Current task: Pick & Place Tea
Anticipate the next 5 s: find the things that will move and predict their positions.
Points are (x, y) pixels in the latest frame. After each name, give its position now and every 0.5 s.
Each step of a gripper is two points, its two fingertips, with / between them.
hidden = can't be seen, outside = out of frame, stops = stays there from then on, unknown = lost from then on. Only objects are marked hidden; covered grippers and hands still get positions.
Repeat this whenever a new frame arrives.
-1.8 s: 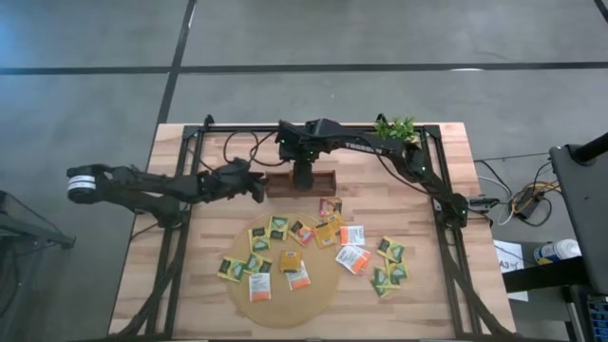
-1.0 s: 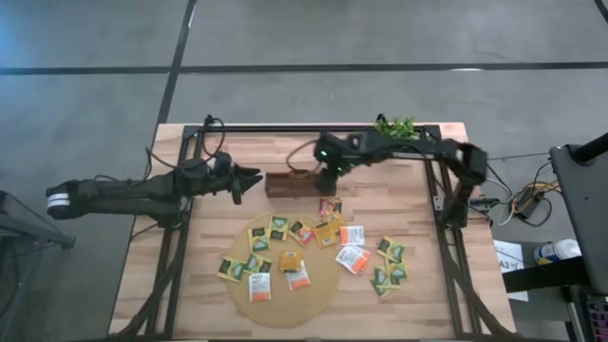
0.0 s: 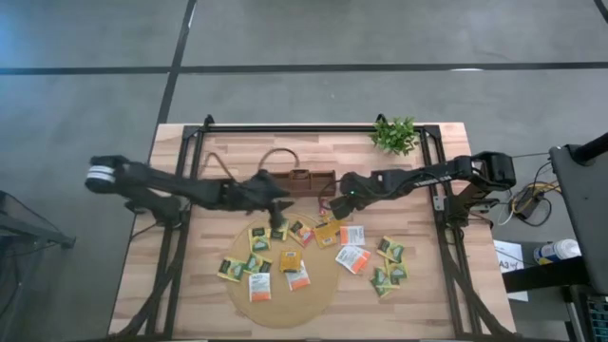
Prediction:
red and yellow tea bag: (331, 207) (331, 207) (331, 207) (331, 207) (331, 206) (331, 206) (331, 205) (331, 205) (329, 200) (323, 187) hidden
robot's left gripper: (291, 195)/(294, 203) (309, 208)/(309, 208) (324, 212)/(324, 212) (324, 214)/(324, 214) (325, 214)/(326, 214) (328, 214)/(328, 214) (328, 214)/(328, 214) (329, 214)/(329, 214) (327, 214)/(327, 214) (303, 192)/(303, 192) (265, 181)/(265, 181)
robot's right gripper: (339, 208)/(343, 206) (341, 210)/(345, 208) (344, 210)/(346, 209) (342, 207)/(346, 205) (341, 203)/(346, 199) (341, 205)/(344, 201) (341, 206)/(344, 203) (342, 204)/(342, 204) (338, 200)/(338, 200) (323, 183)/(323, 183) (302, 177)/(302, 177)

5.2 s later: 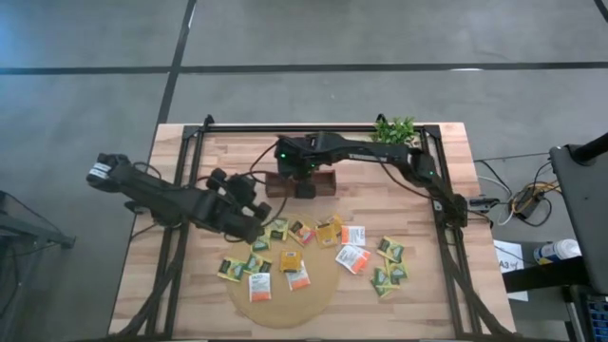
robot's left gripper: (256, 179)/(256, 179) (240, 177)/(240, 177) stops
robot's right gripper: (295, 175)/(295, 175) (295, 174)/(295, 174) (295, 175)/(295, 175) (295, 171)/(295, 171) (304, 170)/(304, 170) (307, 187)/(306, 181) (306, 195)/(306, 185) (309, 197)/(309, 187) (307, 194)/(307, 184) (308, 189)/(307, 182) (306, 187)/(306, 184)

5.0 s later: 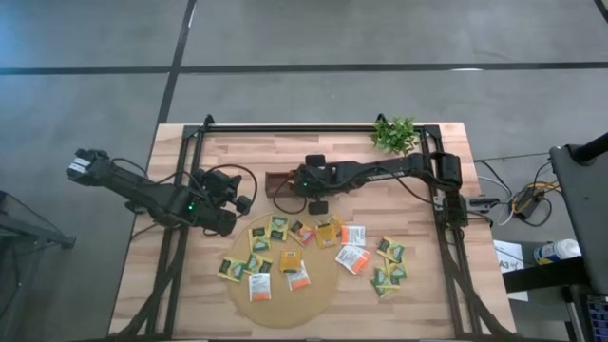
robot's left gripper: (242, 177)/(242, 177) (241, 176)/(241, 176) (241, 176)/(241, 176) (242, 178)/(242, 178) (242, 178)/(242, 178) (242, 178)/(242, 178) (242, 178)/(242, 178) (242, 178)/(242, 178) (242, 178)/(242, 178) (258, 191)/(258, 191) (268, 209)/(268, 209)
robot's right gripper: (306, 187)/(306, 184) (311, 170)/(311, 170) (311, 179)/(311, 179) (310, 181)/(310, 181) (312, 182)/(312, 182) (305, 181)/(305, 181) (302, 181)/(302, 178) (298, 176)/(299, 171) (312, 201)/(312, 197) (317, 233)/(320, 230) (323, 246)/(326, 243)

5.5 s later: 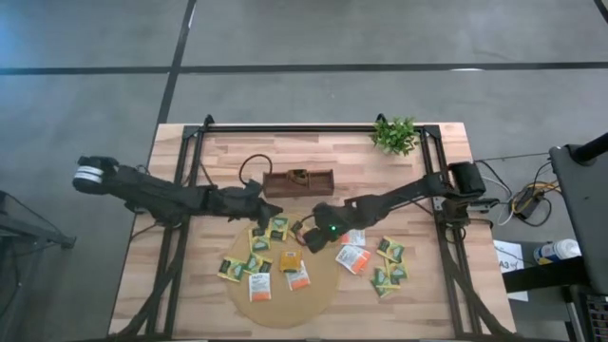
robot's left gripper: (283, 210)/(283, 210) (292, 219)/(295, 221) (288, 224)/(291, 227) (287, 227)/(291, 230) (292, 230)/(296, 233) (295, 230)/(295, 230) (296, 211)/(296, 211) (292, 180)/(292, 180) (295, 182)/(295, 182) (294, 179)/(294, 179) (295, 170)/(295, 174)
robot's right gripper: (310, 242)/(314, 240) (304, 244)/(308, 242) (307, 244)/(310, 242) (305, 243)/(308, 240) (304, 242)/(307, 240) (304, 242)/(307, 239) (320, 213)/(325, 208) (324, 198)/(328, 194) stops

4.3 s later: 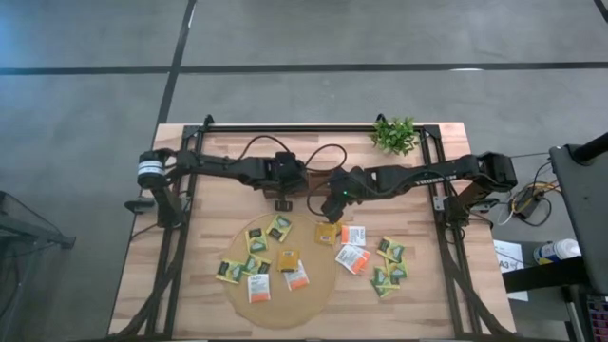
robot's left gripper: (294, 183)/(294, 183) (295, 175)/(295, 176) (294, 167)/(295, 171) (293, 167)/(294, 171) (286, 171)/(287, 176) (270, 213)/(271, 217) (269, 235)/(270, 238) (266, 235)/(269, 236) (264, 234)/(266, 235) (270, 234)/(273, 234) (271, 232)/(274, 233)
robot's right gripper: (327, 199)/(332, 194) (328, 199)/(332, 194) (328, 199)/(332, 194) (328, 199)/(332, 194) (327, 202)/(331, 197) (330, 218)/(334, 213) (309, 224)/(312, 220) (294, 229)/(297, 224) (289, 230)/(291, 225) (289, 235)/(292, 230) (289, 235)/(291, 230)

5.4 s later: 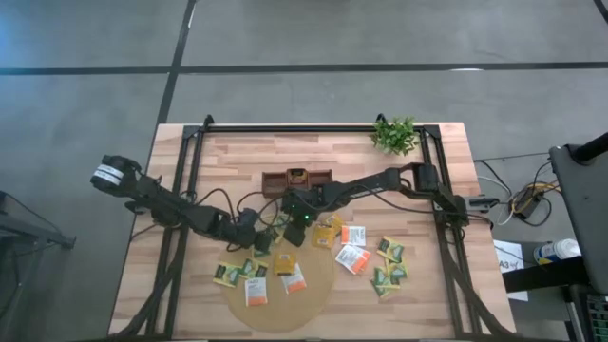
green tea bag: (280, 226) (278, 226) (278, 224) (278, 222) hidden hidden hidden (288, 191) (286, 191) (286, 190) (279, 191)
robot's left gripper: (265, 241)/(271, 243) (267, 232)/(274, 233) (272, 234)/(276, 234) (272, 232)/(274, 232) (268, 223)/(268, 223) (264, 189)/(264, 189) (274, 191)/(274, 191) (282, 193)/(282, 193) (286, 195)/(286, 195) (284, 191)/(284, 194) (272, 182)/(273, 186)
robot's right gripper: (288, 235)/(291, 230) (287, 235)/(289, 230) (285, 234)/(287, 230) (284, 234)/(287, 230) (291, 219)/(293, 213) (311, 183)/(313, 177) (299, 195)/(300, 187) (296, 196)/(297, 189) (298, 196)/(298, 192) (300, 196)/(300, 196) (293, 194)/(293, 194)

